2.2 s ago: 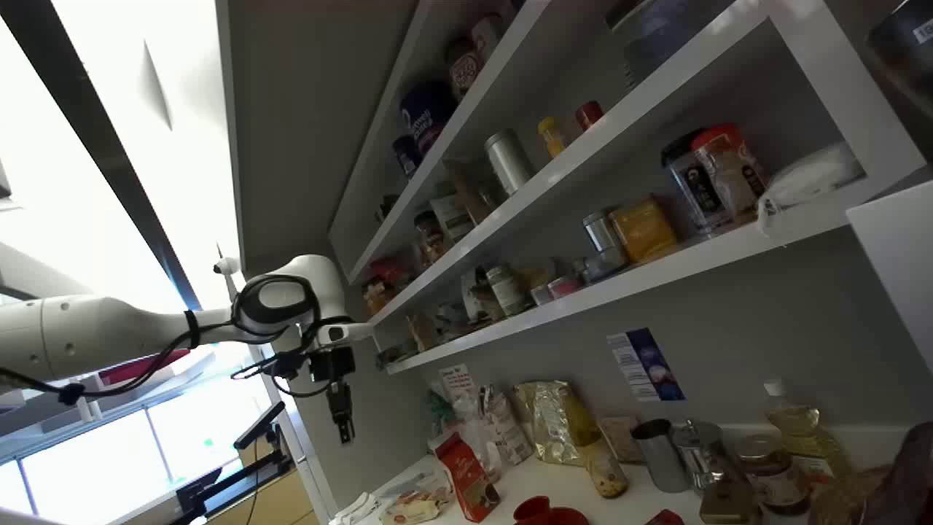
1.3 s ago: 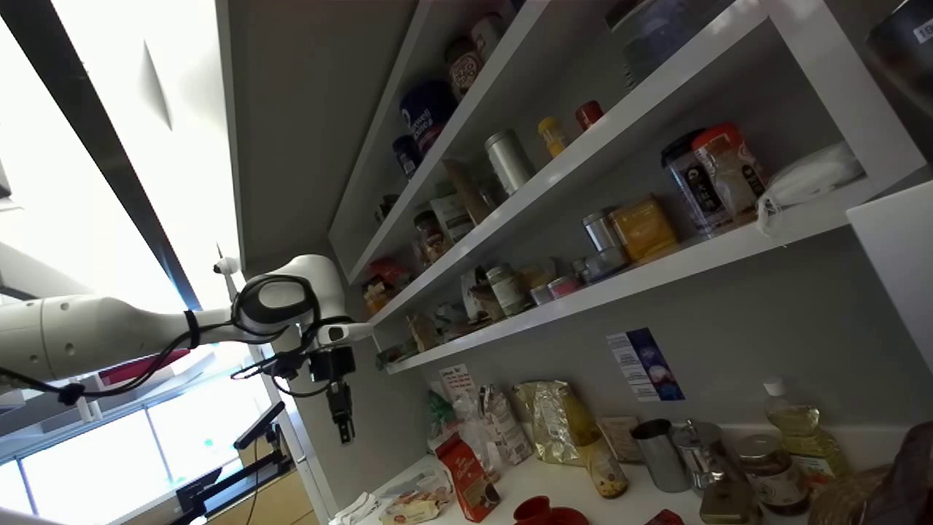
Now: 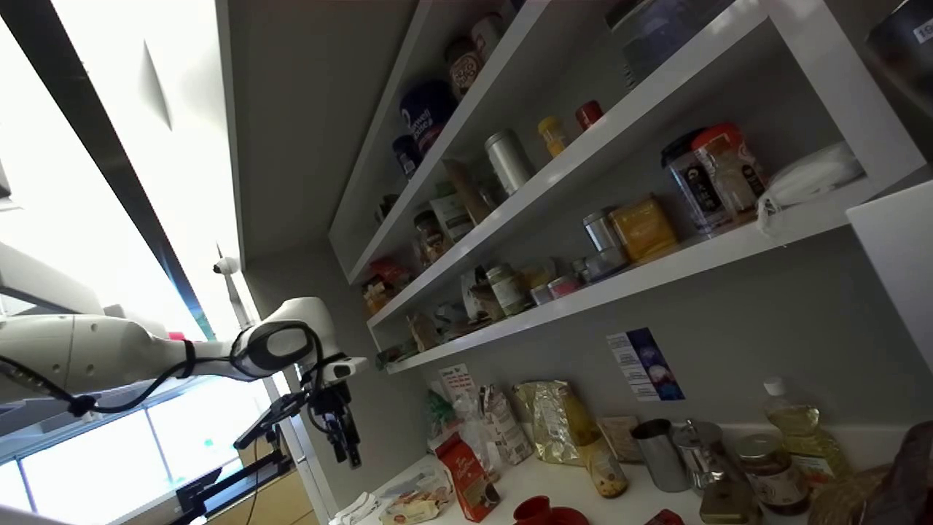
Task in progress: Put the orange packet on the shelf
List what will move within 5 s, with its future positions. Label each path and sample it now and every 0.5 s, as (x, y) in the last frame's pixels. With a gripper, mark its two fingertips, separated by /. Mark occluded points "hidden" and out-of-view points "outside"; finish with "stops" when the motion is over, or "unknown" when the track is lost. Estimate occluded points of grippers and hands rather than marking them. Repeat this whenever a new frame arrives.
orange Tim Hortons packet: (468, 477) (468, 477) (468, 477) (468, 477) (468, 477) (467, 473) (465, 472) (458, 464) (445, 445) (428, 425) (426, 416)
gripper: (359, 468)/(346, 462) (368, 502)/(348, 497) (406, 521)/(382, 520) (459, 501)/(434, 504) (464, 479)/(444, 481) (464, 478)/(454, 480) (455, 481)/(454, 481) (451, 478)/(450, 478) (436, 451)/(436, 451) (416, 430)/(416, 431) (400, 424)/(399, 424)

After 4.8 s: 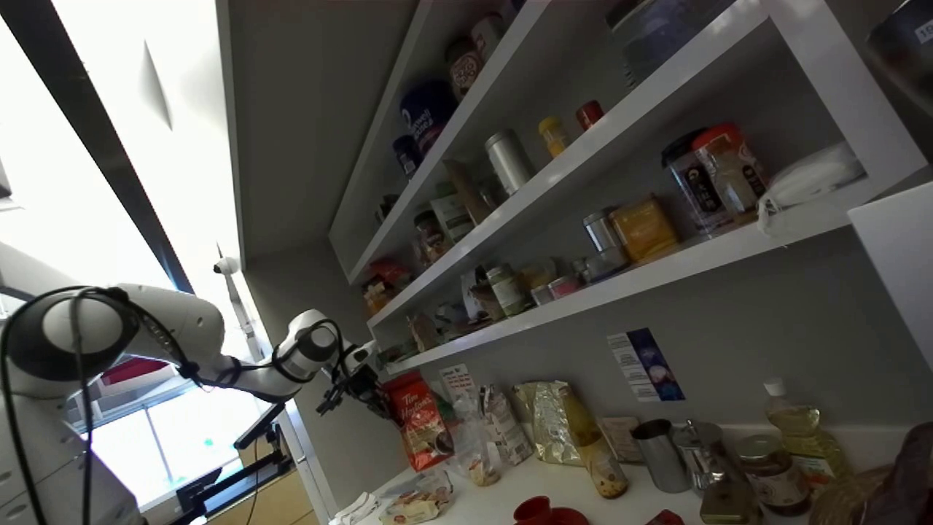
orange Tim Hortons packet: (418, 420) (437, 411) (456, 402) (494, 356) (536, 300) (566, 247) (589, 217) (608, 206) (621, 203) (625, 209) (622, 213)
gripper: (405, 426)/(405, 426) (400, 419)/(400, 419) (427, 408)/(427, 408) (464, 369)/(464, 369) (513, 308)/(513, 308) (546, 255)/(546, 255) (565, 230)/(565, 230) (589, 225)/(588, 225) (602, 220)/(601, 220) (601, 227)/(600, 227) (596, 235)/(595, 235)

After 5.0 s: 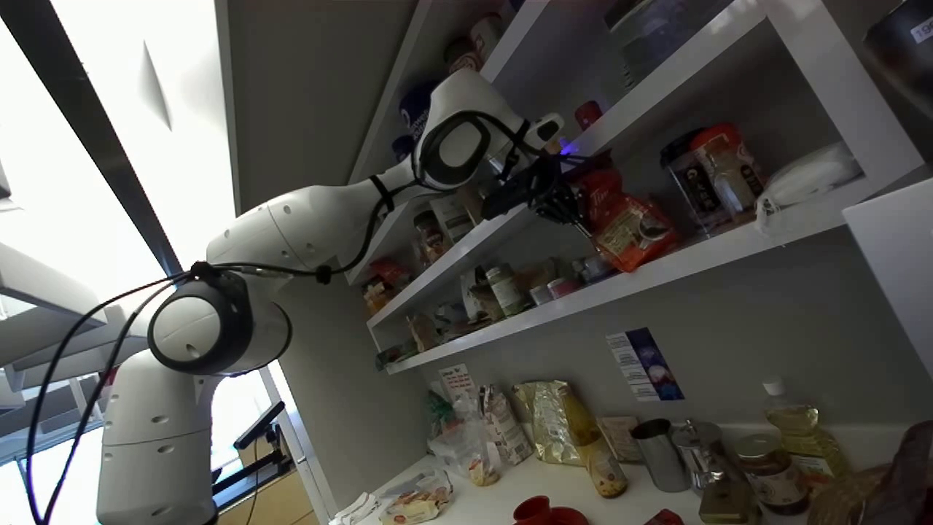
orange Tim Hortons packet: (622, 213) (630, 210) (636, 209) (642, 207) stops
gripper: (596, 235)/(595, 235) (603, 227)/(602, 228) (614, 220)/(614, 221) (634, 217)/(633, 217) (639, 216)/(637, 217) (642, 211)/(622, 223) (581, 198)/(558, 224) (512, 207)/(500, 230) (460, 268)/(452, 280) (419, 368)/(415, 371) (398, 433)/(397, 431)

